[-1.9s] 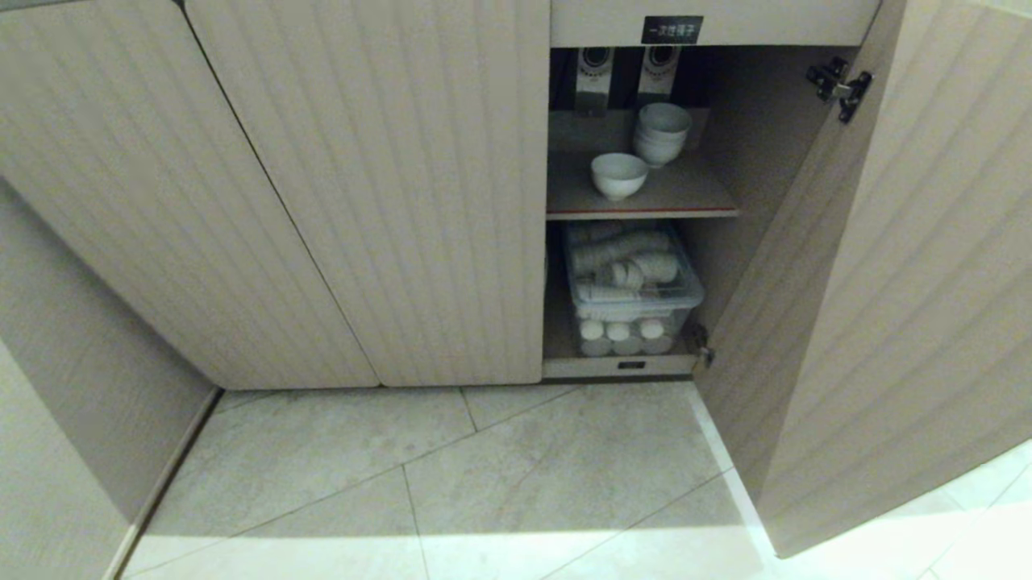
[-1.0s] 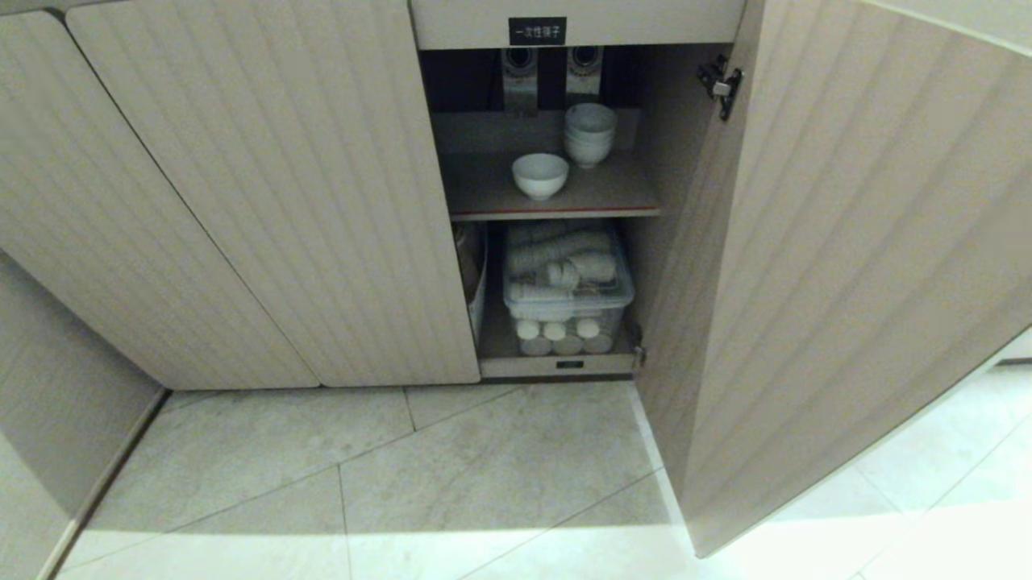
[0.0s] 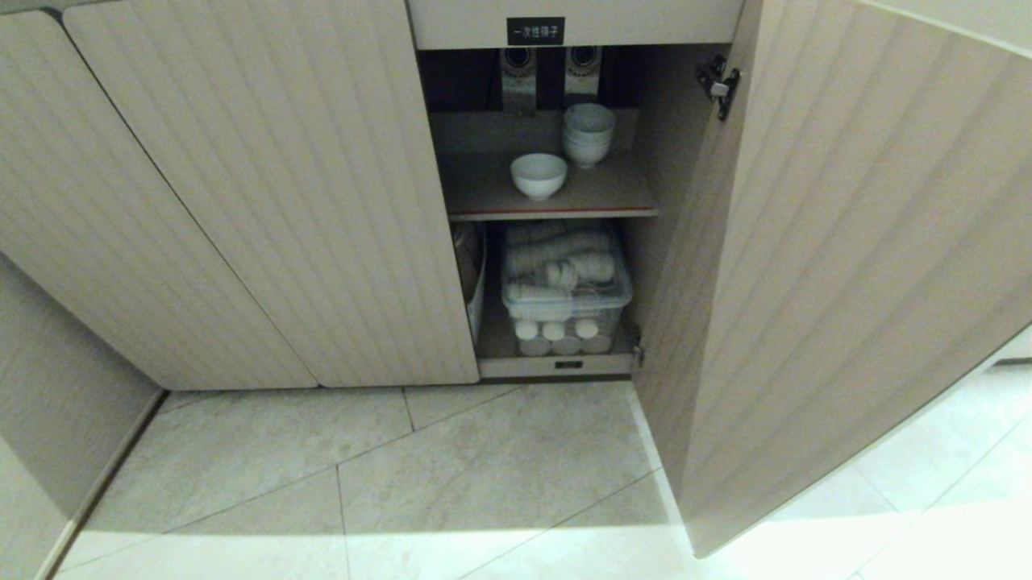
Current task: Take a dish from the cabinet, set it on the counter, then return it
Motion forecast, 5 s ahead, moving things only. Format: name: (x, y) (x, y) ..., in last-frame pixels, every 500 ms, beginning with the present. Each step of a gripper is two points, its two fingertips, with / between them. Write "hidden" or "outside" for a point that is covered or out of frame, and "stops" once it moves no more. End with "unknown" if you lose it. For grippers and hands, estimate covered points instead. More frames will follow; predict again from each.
robot's right gripper: outside outside outside outside outside outside (1024, 459)/(1029, 459) (1010, 471)/(1015, 471) (983, 457)/(987, 457) (931, 429)/(934, 428) (912, 404)/(914, 403)

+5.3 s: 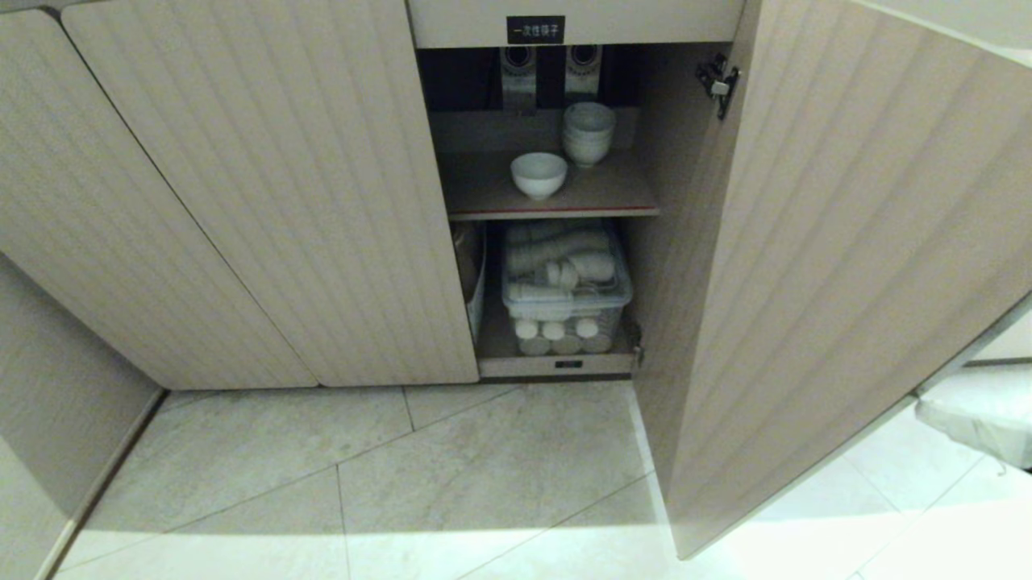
ribbed beige cabinet door: (838, 230) (846, 230) (852, 230) (858, 230) (860, 230) (857, 230) (835, 230) (813, 229) (778, 228) (716, 229) (662, 227)
robot's right gripper: (905, 406)/(906, 405) (900, 403)/(900, 403) (900, 396)/(900, 396) (915, 419)/(915, 418) (947, 464)/(951, 464) (937, 341)/(940, 341) (904, 317)/(905, 316) (865, 325)/(866, 325) (797, 315)/(798, 314) (710, 275)/(711, 275) (665, 227)/(666, 228)

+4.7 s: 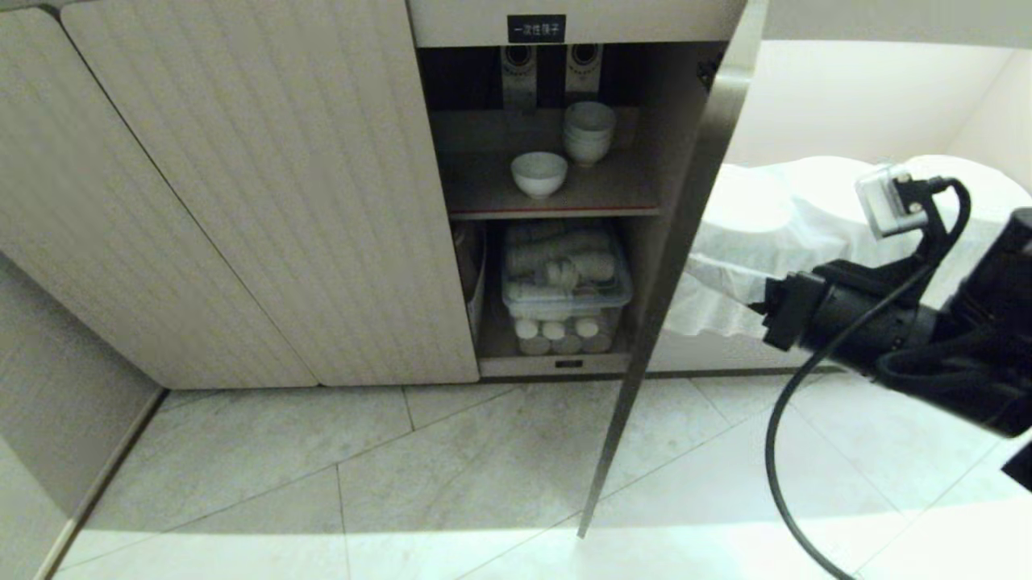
ribbed beige cabinet door: (684, 230) (643, 224) (610, 211) (580, 198) (575, 191) (572, 186) (573, 180) (574, 176) (574, 173) stops
robot's right gripper: (684, 254)/(686, 254) (650, 214)/(651, 215) (616, 153)/(618, 154) (610, 184)/(612, 185) (627, 174)/(628, 175) (601, 141)/(603, 142) (607, 179)/(608, 180) (709, 240)/(711, 240) (902, 441)/(904, 439) (964, 572)/(967, 571) outside

